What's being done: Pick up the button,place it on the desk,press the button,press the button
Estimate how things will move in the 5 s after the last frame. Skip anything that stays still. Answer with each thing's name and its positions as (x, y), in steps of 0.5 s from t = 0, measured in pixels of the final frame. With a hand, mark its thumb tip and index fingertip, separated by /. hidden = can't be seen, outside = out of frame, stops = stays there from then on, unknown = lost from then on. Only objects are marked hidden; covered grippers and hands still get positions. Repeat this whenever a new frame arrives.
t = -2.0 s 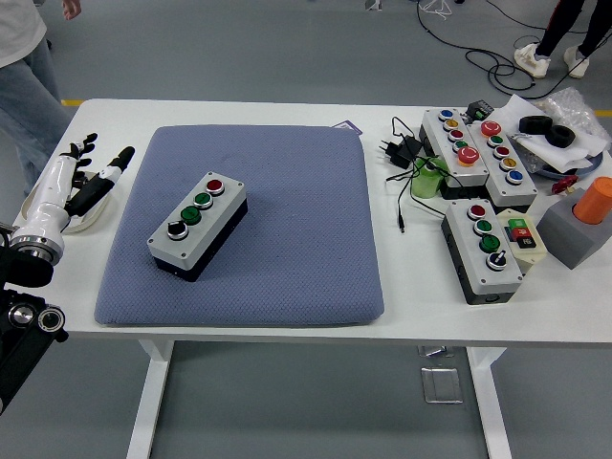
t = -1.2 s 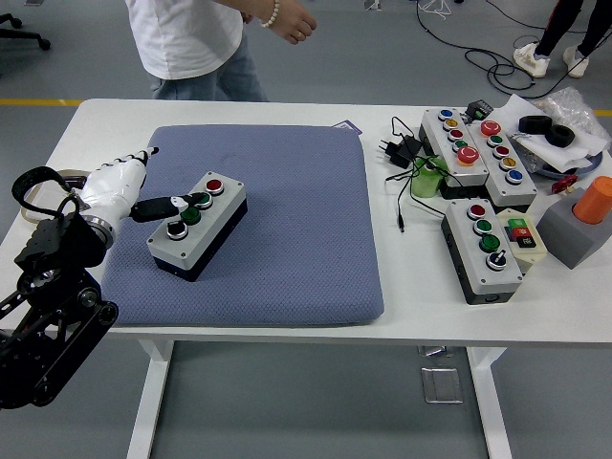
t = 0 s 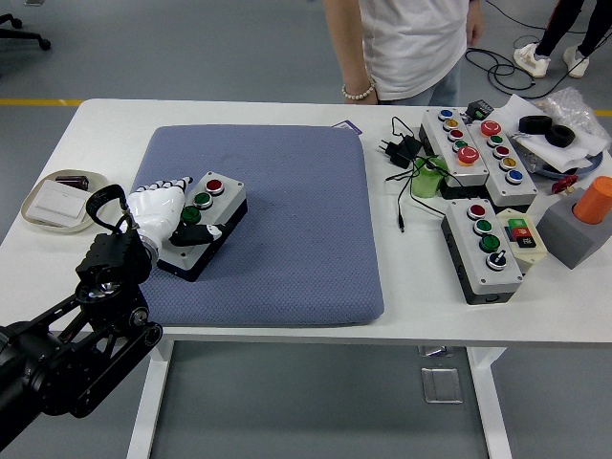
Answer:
grey four-button control box: (197, 227) (197, 227) (198, 228) (198, 231) (222, 233) (248, 236) (253, 242) (247, 247) (246, 248) (246, 246) (250, 242)
white and black robot hand: (224, 229)/(190, 180) (232, 238)/(191, 188) (218, 239)/(188, 190) (212, 243)/(191, 190) (235, 250)/(226, 192) (251, 256)/(260, 196) (257, 262)/(267, 202) (250, 266)/(261, 208) (247, 269)/(263, 212) (244, 267)/(265, 212) (241, 262)/(269, 210)
human hand with bead bracelet on the left: (375, 120)/(365, 130) (398, 111)/(389, 122) (436, 103)/(424, 110) (431, 103)/(418, 108) (419, 103)/(408, 109) (412, 100)/(400, 108) (405, 93)/(397, 104) (407, 99)/(396, 106) (407, 102)/(395, 109) (397, 101)/(385, 107) (382, 103)/(370, 109)
human hand with black watch on the right: (469, 38)/(472, 46) (533, 79)/(538, 87) (573, 93)/(579, 103) (558, 91)/(564, 99) (557, 90)/(563, 99) outside outside outside outside outside (493, 14)/(496, 49)

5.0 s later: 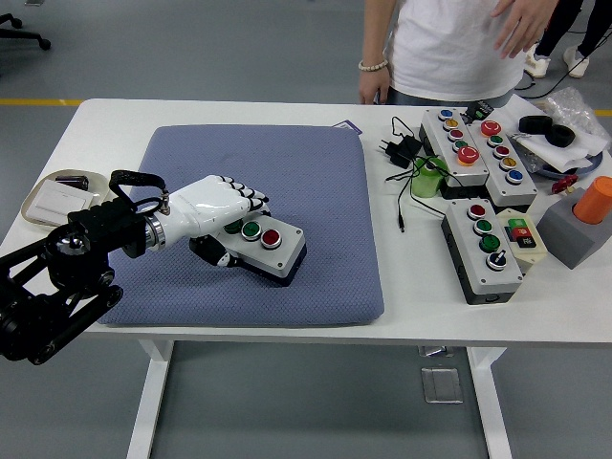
grey four-button control box: (250, 242) (258, 235) (263, 237) (263, 237) (263, 237) (263, 237) (265, 233) (268, 225) stops
white and black robot hand: (241, 262)/(269, 210) (245, 251)/(274, 209) (262, 236)/(291, 200) (246, 241)/(269, 221) (253, 296)/(265, 293) (263, 283)/(281, 268) (273, 270)/(290, 257) (269, 251)/(284, 239) (272, 256)/(293, 239) (276, 223)/(302, 199) (261, 224)/(284, 204)
human hand with bead bracelet on the left: (382, 103)/(370, 109) (354, 102)/(341, 108) (377, 83)/(370, 95) (371, 77)/(366, 85) (326, 82)/(321, 92) (344, 61)/(349, 68) (357, 15)/(345, 23) (322, 54)/(318, 60) (334, 81)/(329, 90) stops
human hand with black watch on the right: (493, 14)/(496, 49) (482, 53)/(490, 79) (515, 78)/(522, 86) (519, 94)/(526, 100) (471, 80)/(477, 85) (461, 78)/(466, 84) (481, 84)/(489, 91) (472, 84)/(479, 92) (458, 89)/(465, 96) (466, 85)/(472, 93) (465, 87)/(472, 94)

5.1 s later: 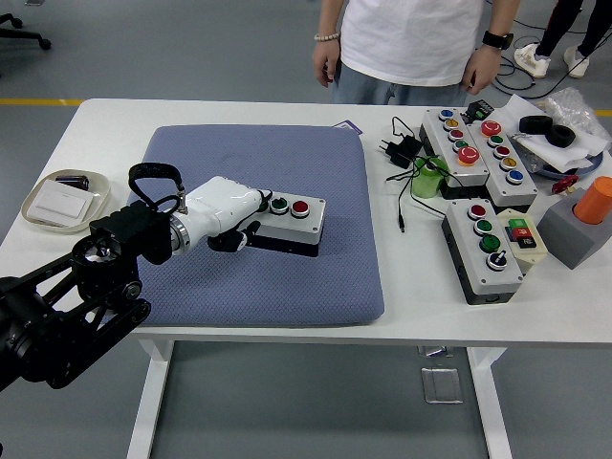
white and black robot hand: (258, 224)/(280, 205) (257, 229)/(280, 205) (264, 207)/(288, 186) (278, 223)/(303, 201) (275, 229)/(295, 207) (266, 213)/(285, 187) (222, 122)/(233, 87) (119, 83)/(118, 62) (50, 113)/(69, 107) (42, 133)/(61, 126) (54, 139)/(74, 133)
human hand with bead bracelet on the left: (331, 79)/(326, 87) (332, 79)/(327, 87) (332, 74)/(327, 80) (295, 57)/(292, 64) (232, 32)/(228, 39) outside outside outside outside outside outside
human hand with black watch on the right: (465, 87)/(471, 95) (464, 88)/(471, 95) (461, 87)/(468, 94) (435, 93)/(443, 101) (275, 78)/(283, 85) (161, 88)/(169, 95) outside outside outside outside outside

